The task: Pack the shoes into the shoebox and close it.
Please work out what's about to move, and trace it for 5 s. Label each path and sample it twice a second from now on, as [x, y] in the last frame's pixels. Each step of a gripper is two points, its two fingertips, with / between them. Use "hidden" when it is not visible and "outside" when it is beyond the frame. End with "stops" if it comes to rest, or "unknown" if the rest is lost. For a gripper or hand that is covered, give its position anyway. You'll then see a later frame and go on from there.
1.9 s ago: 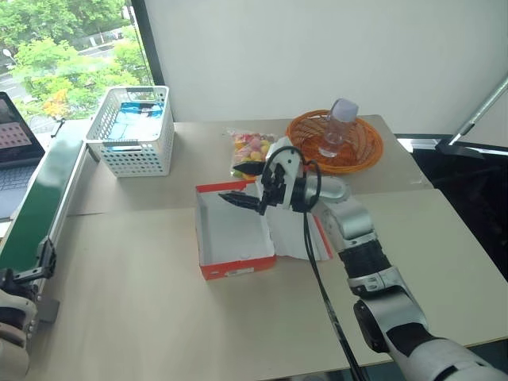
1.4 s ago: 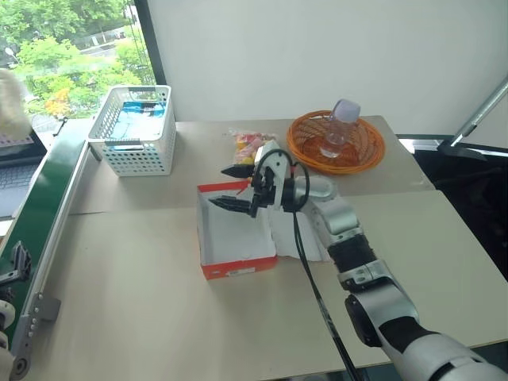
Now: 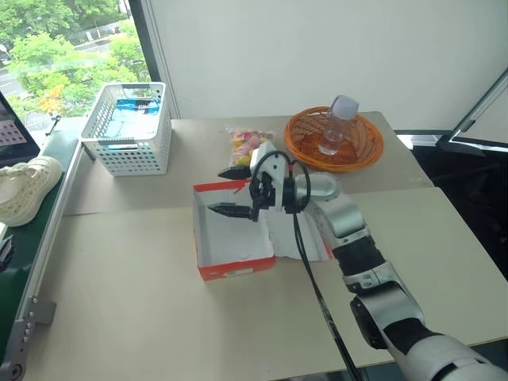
cream perforated shoe: [24, 190] [19, 216] [24, 228] [118, 178] [210, 146] [241, 147] [244, 147] [250, 186] [261, 220] [261, 223] [256, 225]
red shoebox with hinged lid: [238, 229] [238, 229] [241, 229] [242, 228] [238, 229] [238, 229] [238, 229] [239, 228] [245, 223] [248, 221] [244, 225]
left gripper: [0, 234]/[13, 236] [0, 239]/[16, 249] [7, 238]/[33, 253] [95, 192]/[128, 204] [184, 164]/[216, 173] [214, 165]/[248, 176] [191, 186]/[224, 203] [177, 200]/[206, 223] [183, 204]/[213, 225] [183, 210]/[214, 230] [123, 217]/[163, 228]
right gripper: [207, 206]/[217, 175] [211, 205]/[222, 174] [213, 203]/[225, 172] [221, 174]/[235, 157] [237, 135]/[249, 137] [249, 123]/[256, 131] [250, 121]/[255, 131] [248, 163]/[254, 168] [256, 200]/[261, 200] [246, 209]/[257, 196] [224, 198]/[235, 180]

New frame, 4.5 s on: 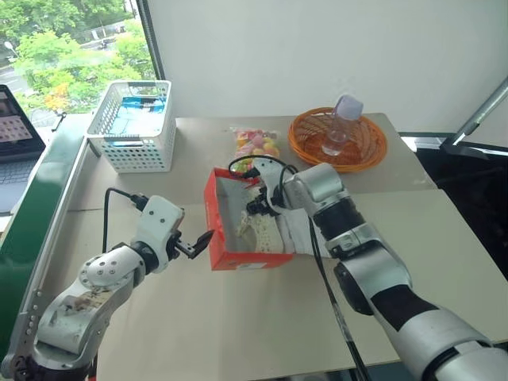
cream perforated shoe: [261, 223] [256, 225] [250, 226] stops
cream perforated shoe: hidden hidden [62, 117] [53, 133] [38, 160] [21, 191] [7, 232] [5, 252] [63, 192] [170, 144] [206, 142]
red shoebox with hinged lid: [248, 221] [244, 225] [241, 229] stops
left gripper: [183, 210]/[214, 230] [123, 217]/[163, 228] [62, 223]/[112, 226] [15, 231]/[59, 230] [0, 230]/[14, 229] [0, 225]/[20, 225] [0, 222]/[19, 223] [3, 226]/[15, 229] [62, 166]/[73, 166] [172, 122]/[182, 120] [210, 120]/[219, 119]
right gripper: [246, 209]/[257, 196] [224, 198]/[235, 180] [202, 187]/[214, 164] [193, 197]/[203, 169] [194, 212]/[203, 182] [197, 215]/[205, 182] [202, 214]/[210, 182] [204, 214]/[212, 181] [202, 187]/[217, 163] [231, 127]/[246, 138] [243, 116]/[256, 136]

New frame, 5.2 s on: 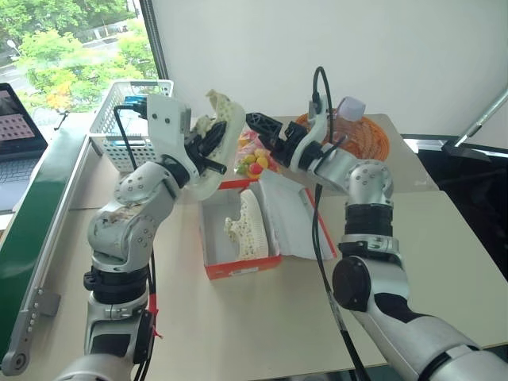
cream perforated shoe: [213, 145] [210, 145] [231, 144] [230, 148] [230, 148] [237, 163] [214, 209] [215, 225] [215, 232] [221, 228] [221, 231]
left gripper: [217, 123]/[226, 121] [214, 123]/[224, 121] [237, 121]/[246, 120] [236, 125]/[245, 123] [221, 121]/[252, 129] [136, 137]/[169, 152] [136, 148]/[168, 164] [129, 149]/[164, 164] [126, 147]/[161, 161] [127, 146]/[164, 161] [134, 148]/[171, 163]
right gripper: [245, 117]/[258, 137] [256, 109]/[268, 129] [241, 111]/[253, 133] [243, 117]/[250, 129] [244, 118]/[250, 129] [246, 131]/[250, 137] [214, 175]/[220, 173] [216, 196]/[221, 194] [217, 210]/[221, 206] [227, 212]/[230, 207] [221, 227]/[225, 208]

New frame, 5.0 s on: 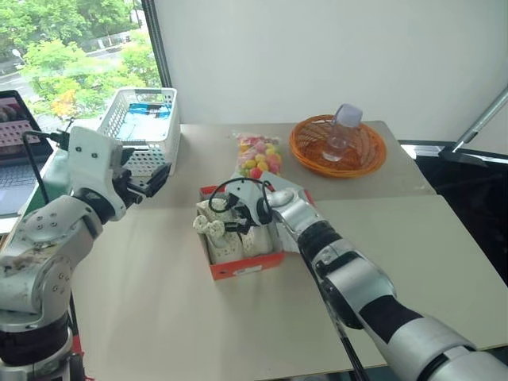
cream perforated shoe: [256, 225] [260, 225] [263, 224] [264, 224] [264, 224] [264, 224] [265, 224] [268, 223] [266, 223] stops
cream perforated shoe: [221, 231] [227, 229] [230, 229] stops
red shoebox with hinged lid: [241, 230] [246, 229] [247, 228] [248, 227] [249, 227] [250, 227] [252, 228] [256, 228] [255, 227] stops
left gripper: [134, 148]/[171, 163] [142, 165]/[174, 183] [149, 190]/[177, 210] [153, 212]/[178, 234] [154, 212]/[178, 234] [154, 211]/[179, 235] [162, 209]/[185, 233] [183, 206]/[201, 233] [194, 199]/[207, 228] [191, 197]/[203, 226] [188, 196]/[200, 224]
right gripper: [221, 227]/[225, 208] [222, 225]/[225, 209] [216, 221]/[220, 211] [209, 218]/[214, 212] [218, 225]/[221, 219] [227, 232]/[229, 226] [239, 231]/[241, 226] [260, 200]/[264, 196] [317, 253]/[321, 250] [315, 244]/[319, 241] [340, 240]/[344, 237]

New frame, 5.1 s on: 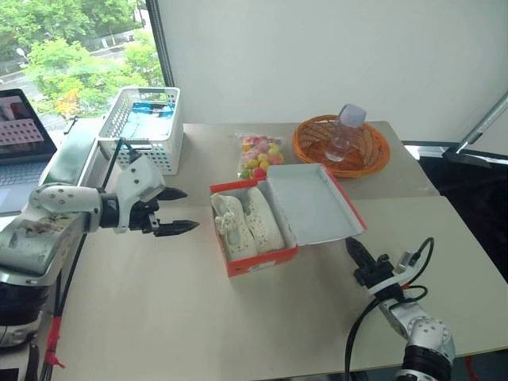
left gripper: [187, 195]/[199, 224] [184, 200]/[198, 229] [169, 206]/[186, 233] [158, 212]/[178, 239] [157, 219]/[180, 245] [158, 219]/[181, 243] [161, 214]/[183, 238] [162, 221]/[186, 242] [152, 216]/[181, 233] [140, 252]/[170, 259] [146, 247]/[177, 254]
right gripper: [346, 239]/[350, 237] [331, 202]/[336, 198] [275, 205]/[279, 201] [225, 218]/[229, 214] [218, 232]/[221, 227] [224, 227]/[227, 223] [233, 210]/[237, 205] [260, 210]/[265, 189] [298, 214]/[309, 193] [315, 230]/[332, 216] [316, 230]/[338, 221]

